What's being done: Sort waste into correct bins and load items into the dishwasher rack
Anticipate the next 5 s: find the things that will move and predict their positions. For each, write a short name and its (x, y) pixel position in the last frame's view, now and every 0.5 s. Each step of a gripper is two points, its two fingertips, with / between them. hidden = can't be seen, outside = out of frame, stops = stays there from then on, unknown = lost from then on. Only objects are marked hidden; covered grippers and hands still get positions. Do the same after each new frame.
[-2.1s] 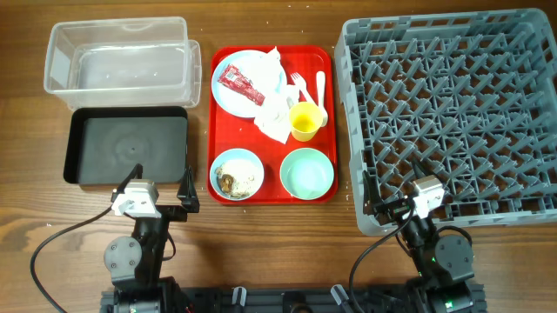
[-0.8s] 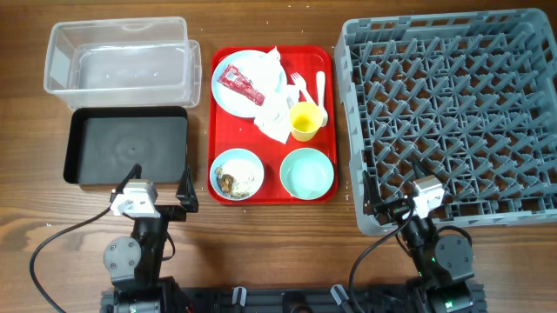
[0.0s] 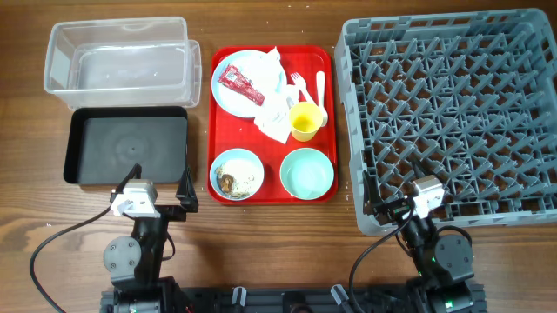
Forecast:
robot's left gripper: (140, 165)/(186, 166) (140, 165)/(186, 166) (140, 165)/(186, 166) (140, 165)/(186, 166) (139, 163)/(185, 164) (135, 161)/(183, 162) (126, 141)/(175, 140) (122, 108)/(170, 103) (174, 79)/(216, 77) (209, 70)/(249, 68) (227, 36)/(272, 26)

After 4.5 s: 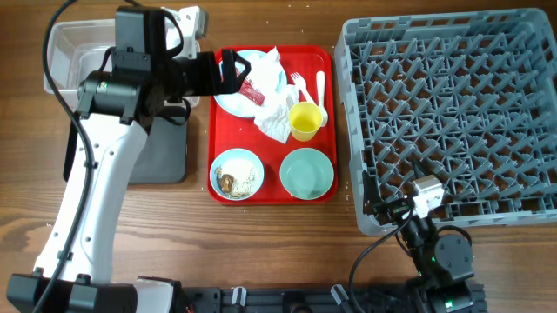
red wrapper: (241, 84) (241, 84) (241, 84) hidden hidden hidden hidden (136, 76) stops
crumpled white napkin: (272, 96) (272, 96) (272, 96) (272, 98) (273, 102) (254, 100) (206, 83) (158, 67) (147, 63) stops
robot's left gripper: (209, 70)/(249, 68) (227, 36)/(272, 26) (230, 65)/(268, 50) (238, 84)/(274, 72) (256, 90)/(264, 87) (242, 77)/(242, 77) (141, 20)/(141, 20) (119, 53)/(126, 29) (110, 44)/(141, 19) (189, 97)/(232, 87) (248, 165)/(274, 157)

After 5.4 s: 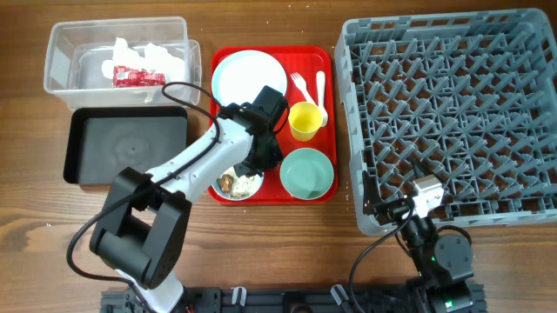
light blue bowl: (237, 174) (237, 174) (238, 170) (239, 166) (234, 159) (151, 129) (138, 120) (133, 120) (129, 119) (129, 120) (207, 129)
rice and food scraps: (236, 178) (236, 178) (237, 175) (239, 171) (233, 165) (143, 134) (125, 139) (127, 145) (129, 150) stops
robot's left gripper: (258, 169)/(269, 165) (259, 169)/(267, 165) (261, 169)/(268, 167) (264, 169)/(264, 169) (259, 154)/(259, 154) (163, 112)/(164, 112) (129, 105)/(129, 105) (112, 106)/(112, 106) (107, 105)/(107, 105) (111, 106)/(111, 106) (233, 129)/(233, 129)

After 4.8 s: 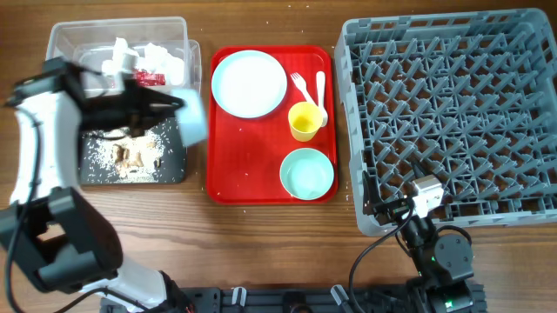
light blue bowl: (188, 117) (237, 145) (242, 148) (247, 150) (252, 153) stops
yellow cup: (305, 121) (305, 121) (305, 121) (305, 121) (305, 121) (304, 121) (295, 110) (278, 77) (281, 74) (317, 102) (361, 140)
robot's left gripper: (184, 103)/(184, 103) (260, 141)/(260, 141) (262, 145)/(285, 146) (236, 122)/(269, 116) (257, 103)/(292, 98) (276, 117)/(295, 117) (284, 113)/(284, 113) (269, 84)/(269, 84) (275, 85)/(275, 85) (274, 89)/(274, 79) (233, 92)/(254, 77)
robot's right gripper: (365, 171)/(410, 157) (365, 171)/(410, 157) (365, 171)/(410, 157) (365, 171)/(410, 157) (365, 171)/(410, 157) (366, 170)/(411, 156) (368, 167)/(412, 152) (322, 81)/(357, 67) (281, 82)/(295, 67) (272, 88)/(282, 74) (367, 151)/(396, 157)

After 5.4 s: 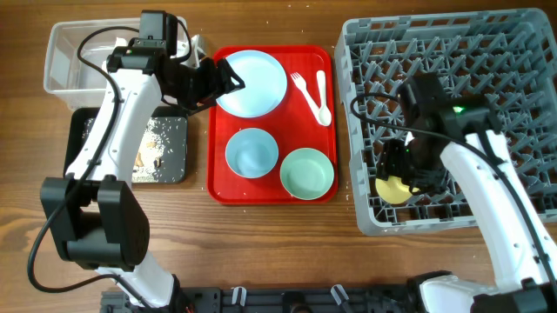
light blue bowl: (252, 153) (252, 153) (252, 153) (248, 154) (243, 155) hidden (389, 47) (372, 70) (368, 75) stops
yellow cup: (395, 185) (393, 197) (392, 205) (392, 205) hidden (392, 205) stops
mint green bowl: (306, 173) (306, 173) (306, 173) (306, 173) (306, 173) (306, 173) (306, 173) (306, 173) (306, 173) (306, 173) (338, 153)
robot's left gripper: (218, 100)/(244, 85) (217, 101)/(244, 86) (212, 102)/(240, 85) (140, 91)/(177, 74) stops
robot's right gripper: (385, 176)/(418, 185) (380, 185)/(417, 195) (326, 100)/(362, 98) (260, 144)/(275, 139) (280, 119)/(280, 119) (419, 15)/(420, 15) (407, 33)/(407, 33) (359, 58)/(376, 39) (303, 143)/(334, 133) (327, 167)/(333, 165) (399, 123)/(399, 123)

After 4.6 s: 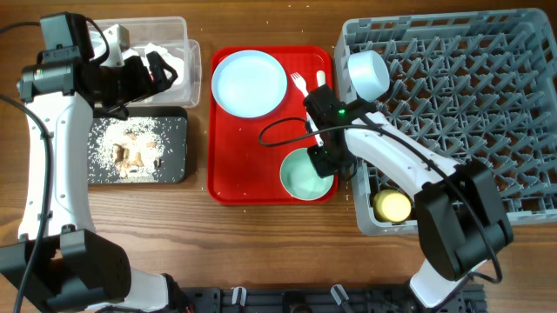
mint green bowl: (306, 173) (346, 148) (385, 122) (414, 102) (394, 124) (378, 142) stops
light blue plate: (249, 83) (249, 83) (249, 83) (249, 83) (249, 83) (249, 83) (249, 91) (250, 115) (264, 89) hidden (419, 90)
robot's right gripper: (330, 167)/(330, 167) (436, 118)/(437, 118) (420, 93)/(420, 93) (427, 102)/(427, 102) (380, 134)/(412, 112) (263, 82)/(297, 78) (260, 108)/(280, 112) (288, 129)/(288, 129) (355, 59)/(356, 59) (494, 38)/(495, 38) (427, 59)/(463, 49)

